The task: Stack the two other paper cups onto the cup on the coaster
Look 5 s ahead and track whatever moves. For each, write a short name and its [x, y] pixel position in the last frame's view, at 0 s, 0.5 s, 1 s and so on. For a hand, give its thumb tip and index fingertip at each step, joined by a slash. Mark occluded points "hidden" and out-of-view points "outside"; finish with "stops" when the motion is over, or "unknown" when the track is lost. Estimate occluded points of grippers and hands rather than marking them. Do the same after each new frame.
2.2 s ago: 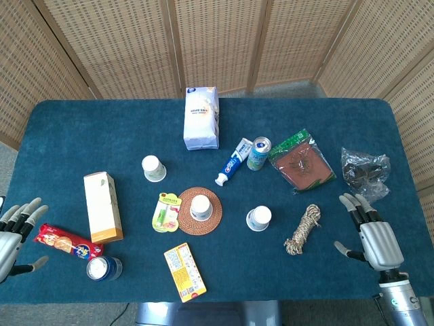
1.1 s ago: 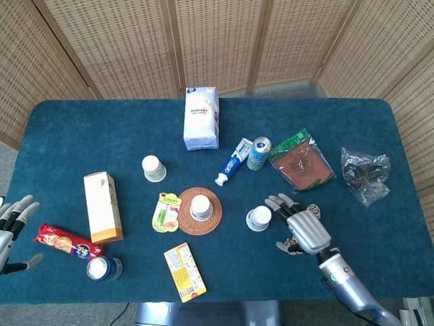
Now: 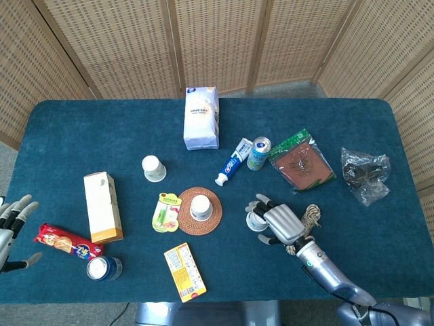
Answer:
white paper cup: [258, 219] [261, 219] [256, 216] [230, 211] [203, 207] [197, 201] [200, 201] [203, 204] [205, 206] stops
right robot hand: [259, 236]/[245, 209] [260, 230]/[252, 220] [256, 227]/[248, 217] [231, 225]/[222, 214] [202, 222]/[193, 212] [194, 213]/[185, 204] [196, 210]/[188, 200] [202, 212]/[189, 196] [207, 214]/[187, 189] [215, 216]/[194, 188] [250, 219]/[233, 182]

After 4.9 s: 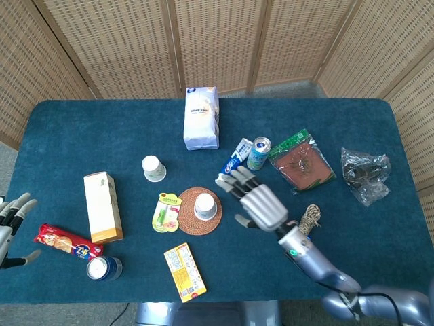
white paper cup: [154, 168] [154, 168] [154, 168] [154, 168] [154, 168] [154, 168] [154, 168] [154, 168] [156, 170] [161, 173] [191, 190]
left robot hand: [40, 251]/[36, 200] [52, 240]/[50, 190] [74, 225]/[78, 176] [107, 207]/[115, 161] [132, 194]/[138, 151] [144, 188]/[149, 146] [151, 185]/[158, 149] [149, 183]/[155, 153] [149, 185]/[156, 153] [152, 185]/[155, 150] [181, 201]/[188, 166]
right robot hand: [236, 217]/[216, 181] [289, 227]/[279, 187] [327, 228]/[327, 186] [349, 221]/[358, 179] [351, 220]/[362, 177] [353, 218]/[366, 175] [355, 216]/[370, 174] [355, 217]/[369, 175] [352, 219]/[363, 177] [348, 220]/[359, 179] [348, 220]/[359, 178]

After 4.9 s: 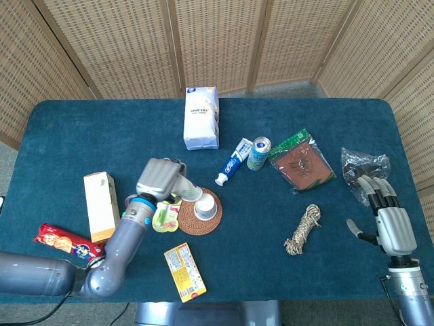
white paper cup: [187, 188] [205, 197] [206, 197] [207, 198] [206, 201] [206, 203] stops
left robot hand: [177, 200]/[184, 164] [195, 208]/[204, 175] [198, 209]/[207, 175] [198, 209]/[207, 174] [196, 211]/[206, 176] [198, 205]/[213, 162] [187, 201]/[203, 156] [202, 206]/[219, 163] [201, 204]/[217, 160] [152, 203]/[164, 154] [94, 228]/[105, 179]

